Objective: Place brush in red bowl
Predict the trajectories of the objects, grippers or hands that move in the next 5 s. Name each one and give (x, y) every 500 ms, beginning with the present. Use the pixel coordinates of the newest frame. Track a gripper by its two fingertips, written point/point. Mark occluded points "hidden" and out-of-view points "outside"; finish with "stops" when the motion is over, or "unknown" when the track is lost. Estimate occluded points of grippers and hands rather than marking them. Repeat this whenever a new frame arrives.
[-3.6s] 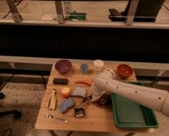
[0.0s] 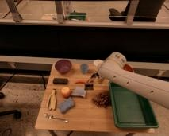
small black brush with grey bristles: (89, 86) (88, 83) (88, 80) (88, 78) (99, 73) (110, 68) (112, 68) (113, 67) (118, 65) (120, 66) (122, 67)
robot's right gripper: (99, 72)/(99, 70) (97, 68)/(97, 67) (98, 66)/(97, 65) (98, 64)/(98, 63) (109, 55)/(109, 54) (127, 56)/(128, 55) (126, 59)/(126, 58) (129, 56)/(129, 55) (134, 56)/(134, 55) (137, 56)/(137, 55) (139, 56)/(139, 55)

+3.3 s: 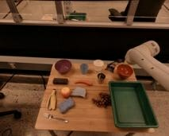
small black brush with grey bristles: (110, 69) (117, 65) (119, 66) (122, 66) (123, 68) (125, 69) (124, 69) (123, 69) (123, 69) (123, 71) (124, 71)
robot's right gripper: (125, 58)/(126, 57) (134, 55)/(134, 54) (136, 57)/(136, 56) (137, 56)/(138, 55) (142, 57)/(142, 56) (140, 57)/(140, 56) (136, 57)/(136, 56) (136, 57)/(136, 56) (134, 57)/(134, 56) stops

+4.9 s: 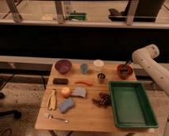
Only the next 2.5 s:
robot's right gripper: (134, 58)/(133, 57) (132, 58)/(132, 57) (132, 58)/(132, 57) (133, 58)/(132, 56) (133, 62)/(130, 52) (132, 65)/(129, 50)

